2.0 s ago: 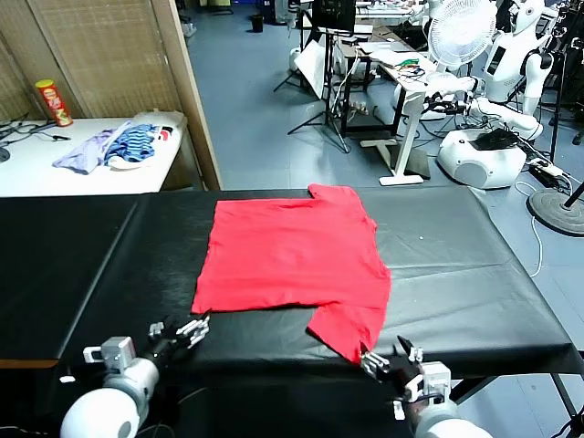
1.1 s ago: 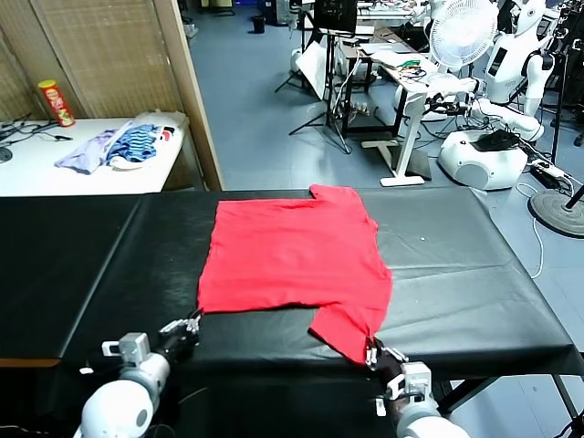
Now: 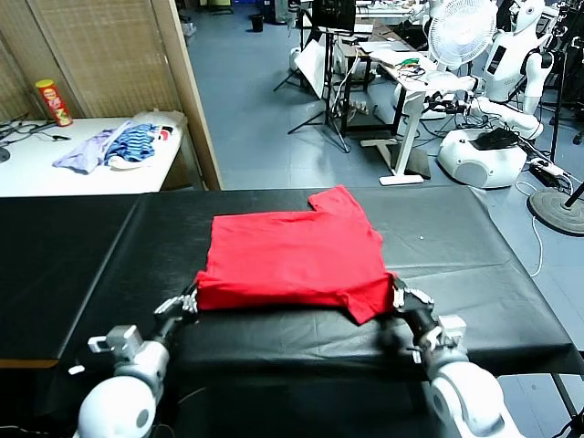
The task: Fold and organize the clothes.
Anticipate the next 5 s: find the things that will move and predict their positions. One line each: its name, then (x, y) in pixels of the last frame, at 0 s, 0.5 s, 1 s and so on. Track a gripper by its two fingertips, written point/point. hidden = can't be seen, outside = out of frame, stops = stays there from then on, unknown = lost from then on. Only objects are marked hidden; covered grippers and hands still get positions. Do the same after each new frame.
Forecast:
red T-shirt with bear print: (297, 258) (293, 254) (294, 258) (294, 261) (293, 273) (290, 284) (289, 286) (289, 286) (289, 286) (287, 287) (284, 289)
robot's left gripper: (197, 280)/(200, 280) (189, 278)/(203, 276) (185, 298)/(216, 294) (201, 306)/(205, 305) (188, 328)/(191, 328) (157, 338)/(193, 339) (162, 263)/(195, 260) (188, 244)/(217, 240) (203, 241)/(218, 239) (208, 237)/(210, 237) (192, 244)/(194, 244)
robot's right gripper: (383, 263)/(380, 263) (391, 263)/(367, 268) (391, 293)/(369, 298) (389, 301)/(386, 302) (395, 326)/(389, 327) (419, 306)/(383, 313) (400, 218)/(368, 222) (368, 212)/(341, 214) (350, 220)/(340, 220) (348, 207)/(346, 207) (365, 222)/(363, 222)

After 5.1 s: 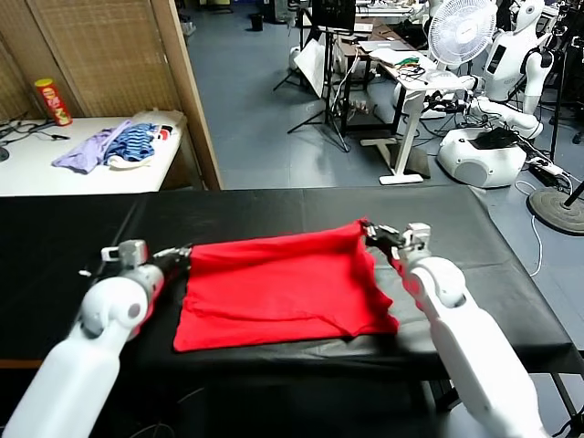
red T-shirt with bear print: (284, 289) (287, 305) (287, 306) (287, 306) (285, 303) (283, 301) (281, 299) (262, 299) (235, 298) (248, 296) (262, 295)
robot's left gripper: (190, 251)/(192, 251) (181, 293)/(184, 293) (167, 304)/(196, 305) (182, 297)/(210, 292) (190, 287)/(193, 287) (175, 281)/(199, 278) (176, 306)/(206, 298) (185, 298)/(189, 298) (127, 278)/(131, 278) (237, 285)/(241, 285) (281, 279)/(284, 279)
robot's right gripper: (369, 229)/(367, 230) (372, 268)/(369, 269) (393, 268)/(369, 273) (383, 254)/(355, 257) (368, 256)/(366, 256) (381, 260)/(356, 261) (384, 258)/(352, 260) (387, 258)/(354, 260) (389, 263)/(355, 264) (394, 272)/(360, 272) (391, 273)/(357, 274)

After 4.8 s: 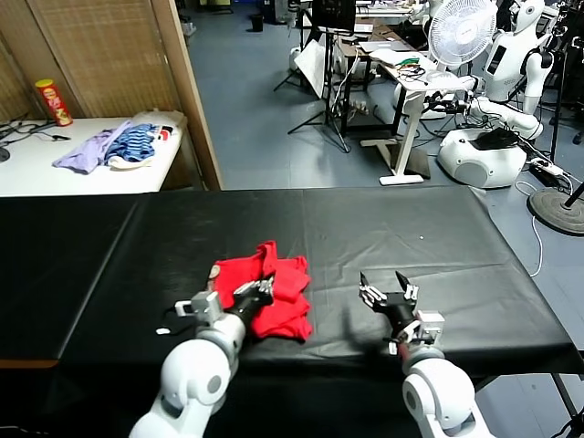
red T-shirt with bear print: (261, 295) (265, 296) (266, 297) (266, 297) (266, 297) (266, 297) (239, 293) (202, 289) (201, 291) stops
robot's left gripper: (273, 278)/(276, 277) (287, 279)/(292, 279) (265, 273)/(293, 266) (215, 282)/(244, 275) (210, 295)/(233, 281) (219, 296)/(226, 288) (211, 289)/(213, 288) (146, 269)/(149, 269) (127, 243)/(131, 243) (240, 275)/(250, 277) (218, 252)/(254, 257)
robot's right gripper: (393, 274)/(359, 274) (382, 271)/(348, 273) (347, 264)/(315, 270) (321, 270)/(292, 284) (332, 256)/(299, 263) (348, 249)/(314, 253) (362, 253)/(327, 255) (376, 259)/(341, 260) (372, 262)/(337, 264) (361, 271)/(327, 276) (289, 291)/(260, 298)

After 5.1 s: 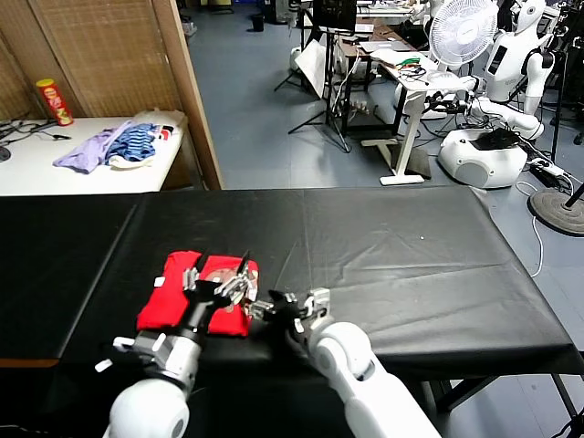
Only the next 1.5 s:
red T-shirt with bear print: (199, 294) (213, 290) (248, 284) (248, 284)
robot's left gripper: (213, 253)/(249, 258) (199, 265)/(236, 268) (189, 270)/(226, 271) (172, 284)/(210, 284)
robot's right gripper: (276, 293)/(247, 300) (252, 295)/(249, 295) (308, 268)/(294, 278) (354, 256)/(321, 274)

